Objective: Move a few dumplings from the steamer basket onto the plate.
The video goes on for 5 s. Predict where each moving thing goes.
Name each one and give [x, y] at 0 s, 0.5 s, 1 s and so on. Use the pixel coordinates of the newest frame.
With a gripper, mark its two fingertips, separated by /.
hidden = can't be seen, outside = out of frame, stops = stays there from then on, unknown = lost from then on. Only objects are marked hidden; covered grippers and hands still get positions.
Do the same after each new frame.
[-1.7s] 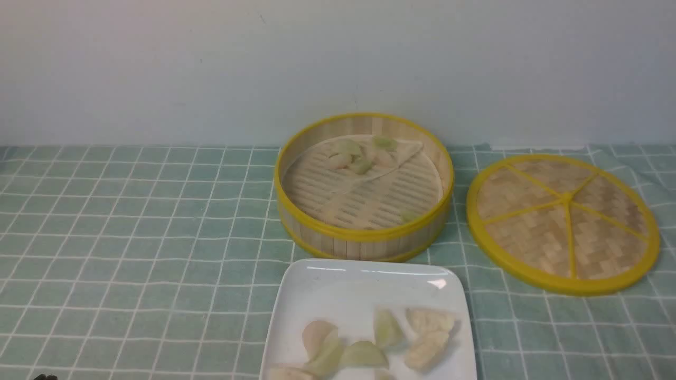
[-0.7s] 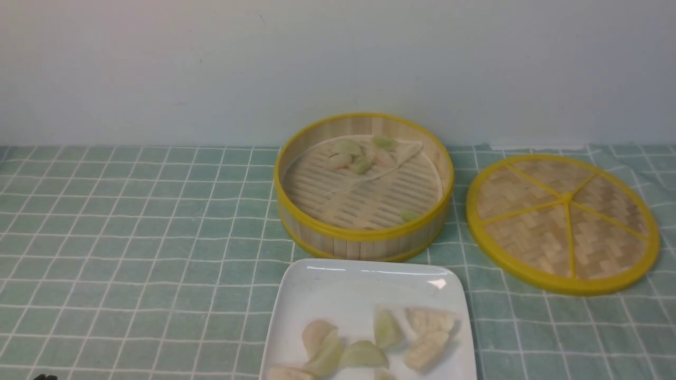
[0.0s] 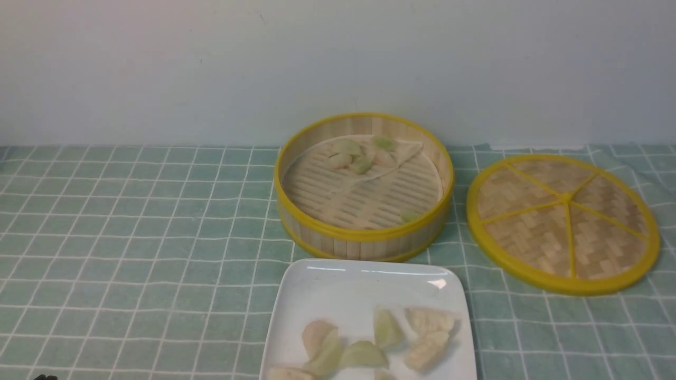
pink dumpling: [382, 157] [382, 157] [382, 157] [382, 157] hidden hidden hidden [355, 312] [356, 307] [360, 305] [362, 303]
robot's right gripper: outside [624, 110]/[624, 110] [433, 125]/[435, 124] [385, 153]/[402, 142] [377, 168]/[392, 157] [397, 125]/[407, 119] [378, 299]/[387, 289] [342, 293]/[366, 270] [337, 150]/[364, 136] [345, 177]/[364, 156] [360, 182]/[377, 161]

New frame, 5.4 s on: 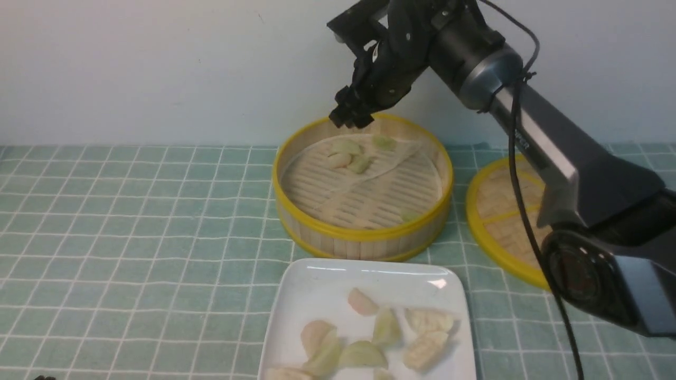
pale green dumpling: [360, 165] [360, 165] [360, 165] [360, 165] [360, 165] hidden [355, 125] [385, 179] [390, 269] [389, 287] [391, 286]
robot's right gripper: [348, 124]/[370, 108] [361, 161]/[382, 145] [404, 99]/[412, 96] [367, 152]/[375, 151] [347, 163]/[375, 158] [348, 168]/[373, 161] [357, 125]/[365, 124] [387, 171]/[396, 168] [395, 298]/[403, 292] [389, 289]/[412, 274] [499, 141]/[499, 141]

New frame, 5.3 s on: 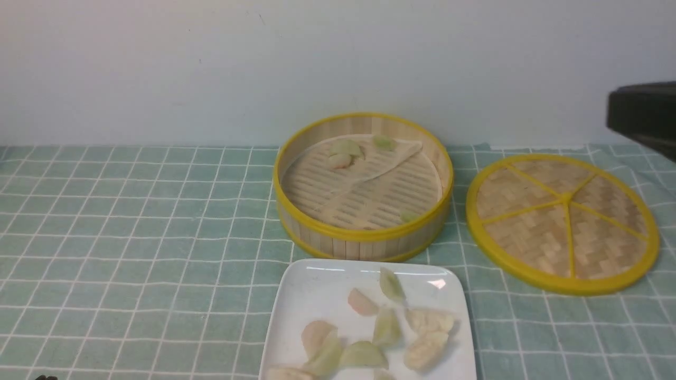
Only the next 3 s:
robot's right gripper: [625, 113]/[625, 112] outside outside outside stops

